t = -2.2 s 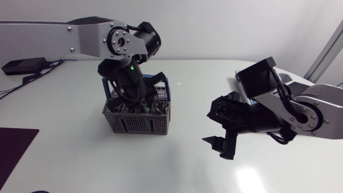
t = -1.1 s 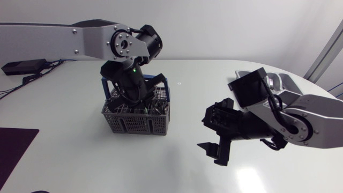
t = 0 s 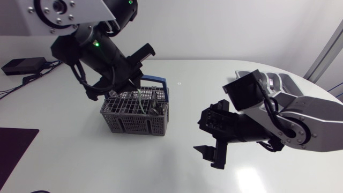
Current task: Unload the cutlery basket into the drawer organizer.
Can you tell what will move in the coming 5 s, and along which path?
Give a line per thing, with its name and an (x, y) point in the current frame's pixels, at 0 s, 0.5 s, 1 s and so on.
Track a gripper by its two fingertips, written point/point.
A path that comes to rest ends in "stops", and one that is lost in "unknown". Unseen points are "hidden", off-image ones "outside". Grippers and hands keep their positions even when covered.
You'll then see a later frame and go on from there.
light green plastic spoon: (140, 100) (141, 87) (152, 90) (164, 93) (175, 96) (177, 97) (182, 101) (207, 104) (249, 108) (276, 113) (299, 117)
robot's left gripper: (137, 92)/(138, 91) (134, 78)/(134, 78) (158, 85)/(158, 84) (169, 91)/(169, 90) (170, 92)/(171, 92) (173, 90)/(176, 85) (164, 52)/(167, 39) (152, 43)/(155, 28) (134, 87)/(142, 80) (138, 103)/(146, 99) (139, 107)/(147, 104)
robot's right gripper: (194, 150)/(199, 124) (192, 145)/(199, 118) (181, 125)/(192, 99) (172, 110)/(180, 95) (172, 101)/(175, 96) (176, 96)/(176, 95) (179, 101)/(180, 101) (200, 105)/(201, 105) (242, 107)/(242, 107) (283, 112)/(283, 112) (294, 118)/(294, 118)

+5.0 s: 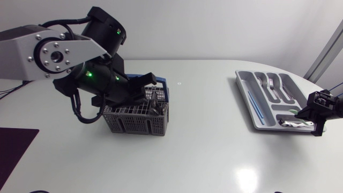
light green plastic spoon: (299, 117) (294, 122) (294, 122) hidden hidden hidden hidden hidden hidden hidden hidden
robot's left gripper: (139, 107)/(147, 104) (144, 108)/(152, 107) (147, 116)/(156, 114) (146, 115)/(151, 112) (149, 117)/(154, 113) (153, 116)/(158, 112) (153, 114)/(156, 111) (155, 112)/(156, 111) (156, 112)/(156, 111) (153, 110)/(154, 110) (154, 108)/(155, 107)
robot's right gripper: (294, 118)/(294, 118) (295, 127)/(299, 114) (282, 121)/(289, 102) (252, 126)/(259, 105) (228, 133)/(235, 110) (216, 139)/(223, 115) (213, 140)/(220, 116) (211, 141)/(218, 116) (210, 143)/(217, 119) (209, 144)/(216, 120) (208, 146)/(214, 121)

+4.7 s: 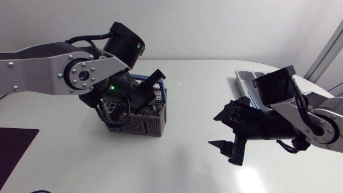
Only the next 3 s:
small silvery spoon: (154, 114) (154, 114) (154, 114) (154, 113) (153, 112) (152, 106) (150, 100)
robot's left gripper: (153, 108)/(154, 107) (154, 107)/(155, 106) (156, 105)/(157, 105) (154, 108)/(154, 107) (155, 105)/(155, 104) (151, 99)/(152, 98) (148, 92)/(148, 91)
robot's right gripper: (208, 145)/(215, 121) (207, 146)/(214, 121) (201, 151)/(206, 125) (196, 154)/(201, 129) (194, 155)/(200, 129) stops

